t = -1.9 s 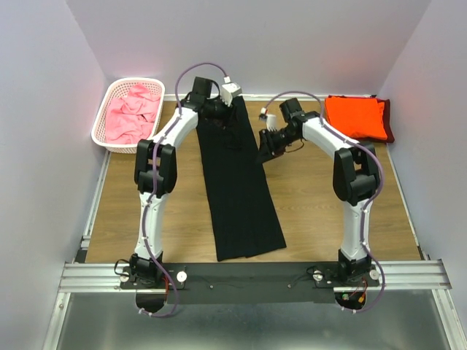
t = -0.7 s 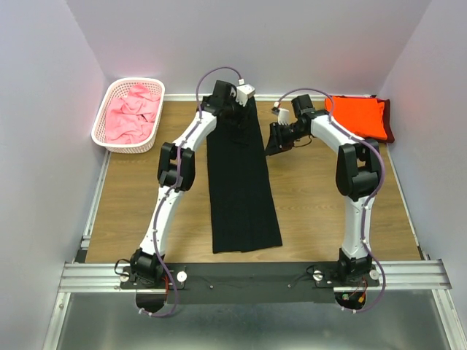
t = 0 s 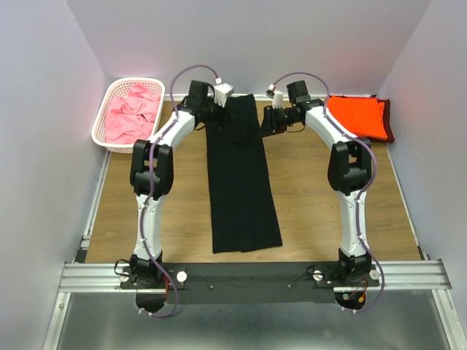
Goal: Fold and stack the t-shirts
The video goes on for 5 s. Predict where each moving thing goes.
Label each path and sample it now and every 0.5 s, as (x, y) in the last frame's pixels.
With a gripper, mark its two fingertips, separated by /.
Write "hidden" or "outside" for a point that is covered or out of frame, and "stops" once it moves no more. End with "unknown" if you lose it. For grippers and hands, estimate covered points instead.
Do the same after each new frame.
black t-shirt: (240, 178) (240, 177) (239, 173) (242, 171) (244, 169) (244, 169) (244, 169) (244, 169) (244, 170) (242, 163) (240, 153)
robot's left gripper: (221, 120)/(229, 124) (218, 130)/(225, 133) (224, 125)/(232, 129) (222, 123)/(236, 132) (191, 83)/(210, 108) (225, 220)/(217, 243) (229, 234)/(224, 246) (229, 228)/(224, 241) (227, 233)/(227, 233) (223, 218)/(223, 218) (217, 184)/(217, 184)
robot's right gripper: (256, 137)/(260, 137) (253, 141)/(254, 141) (259, 139)/(259, 139) (255, 130)/(267, 132) (279, 104)/(294, 86) (283, 233)/(280, 212) (283, 241)/(279, 224) (279, 238)/(277, 228) (276, 235)/(276, 235) (269, 216)/(269, 216) (267, 187)/(267, 187)

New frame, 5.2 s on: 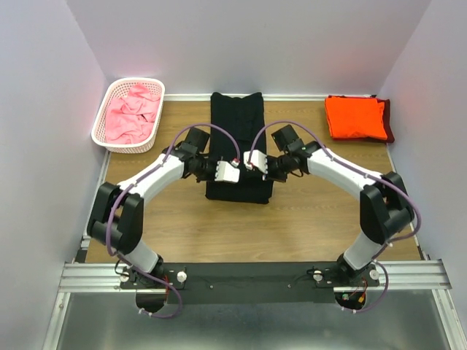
black t-shirt: (239, 149) (237, 141) stops
robot's left gripper: (217, 176)/(217, 176) (216, 148)/(216, 148) (214, 137)/(213, 146) (202, 127)/(208, 141) (218, 154)/(222, 157) (215, 160)/(219, 161) (222, 139)/(225, 140) (213, 141)/(217, 142) (201, 164)/(204, 175) (213, 176)/(214, 189) (213, 175)/(213, 188)
robot's right gripper: (266, 179)/(266, 179) (263, 154)/(263, 154) (260, 154)/(261, 138) (261, 150)/(268, 135) (253, 167)/(256, 165) (260, 169)/(263, 169) (250, 142)/(252, 142) (252, 145)/(256, 146) (252, 184)/(256, 177) (260, 188)/(263, 181) (260, 184)/(263, 175)

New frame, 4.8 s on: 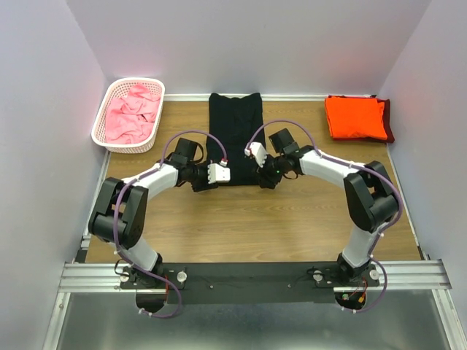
black t-shirt: (236, 140) (236, 140) (237, 139) (239, 137) (242, 161) (246, 168) (244, 184) (238, 203) stops
robot's left gripper: (212, 174)/(212, 187) (213, 175)/(213, 187) (213, 181)/(213, 181) (212, 167)/(212, 167) (212, 187)/(212, 187) (223, 148)/(223, 148) (222, 168)/(222, 168) (217, 185)/(218, 195) (237, 181)/(235, 193) (239, 189)/(237, 199) (238, 190)/(238, 190)
robot's right gripper: (260, 187)/(264, 178) (261, 189)/(263, 179) (262, 180)/(262, 180) (264, 172)/(264, 172) (274, 186)/(274, 186) (276, 162)/(276, 162) (270, 173)/(270, 173) (264, 184)/(268, 179) (247, 165)/(249, 165) (233, 174)/(235, 175) (233, 188)/(234, 188)

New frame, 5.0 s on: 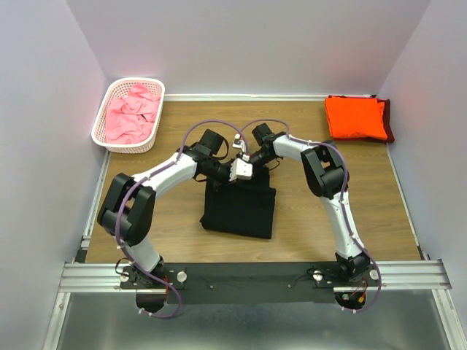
black t-shirt: (239, 203) (238, 196) (238, 197) (238, 196) (238, 192) (238, 195) (238, 195) (239, 194) (239, 193) (244, 186) (249, 178)
robot's left gripper: (238, 188)/(238, 188) (235, 170)/(235, 170) (237, 187)/(237, 187) (239, 181)/(239, 181) (237, 163)/(237, 163) (235, 173)/(235, 173) (238, 168)/(238, 168) (221, 135)/(223, 144) (229, 165)/(232, 169) (218, 148)/(222, 150) (236, 180)/(239, 183)
robot's right gripper: (233, 188)/(234, 188) (234, 188)/(235, 188) (234, 168)/(237, 166) (237, 178)/(239, 177) (238, 181)/(238, 181) (238, 174)/(240, 172) (237, 153)/(244, 146) (273, 137)/(283, 134) (260, 165)/(264, 166) (263, 149)/(268, 149) (261, 163)/(265, 166)

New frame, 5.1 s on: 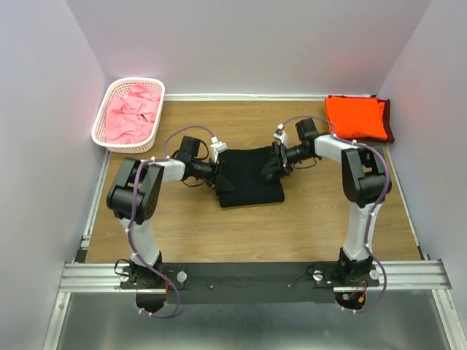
black t-shirt: (250, 177) (242, 176) (239, 176) (227, 175) (227, 176) (233, 170) (235, 168) stops
robot's left gripper: (232, 186)/(235, 188) (225, 175)/(228, 178) (228, 194)/(230, 194) (216, 186)/(219, 188) (217, 139)/(222, 140) (208, 139)/(214, 138) (243, 122)/(251, 139) (265, 187)/(265, 197) (267, 190)/(266, 198) (265, 180)/(265, 180) (269, 179)/(269, 179)
robot's right gripper: (261, 174)/(266, 177) (261, 168)/(264, 171) (245, 200)/(249, 206) (257, 197)/(262, 201) (247, 152)/(252, 154) (250, 143)/(257, 146) (268, 130)/(280, 134) (282, 149)/(296, 158) (280, 152)/(293, 163) (272, 158)/(282, 173) (255, 161)/(261, 173)

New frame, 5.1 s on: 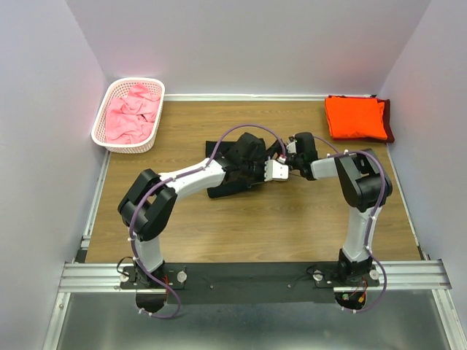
black t-shirt: (236, 167) (238, 164) (258, 146) (312, 119) (322, 108) (327, 98) (338, 95) (349, 102) (358, 111) (359, 115) (360, 117)
robot's left gripper: (269, 180)/(269, 180) (271, 179)/(271, 179) (253, 154)/(257, 177) (232, 161)/(240, 182) (229, 164)/(237, 185) (229, 162)/(238, 184) (229, 162)/(238, 184) (229, 164)/(237, 185) (229, 165)/(238, 186) (229, 166)/(237, 187) (227, 163)/(237, 183)
robot's right gripper: (254, 160)/(260, 172) (250, 160)/(253, 165) (262, 140)/(262, 140) (312, 110)/(312, 110) (327, 96)/(327, 96) (330, 91)/(330, 91) (341, 83)/(341, 83) (355, 92)/(355, 92) (370, 99)/(370, 99) (367, 112)/(380, 107) (374, 96)/(396, 91)

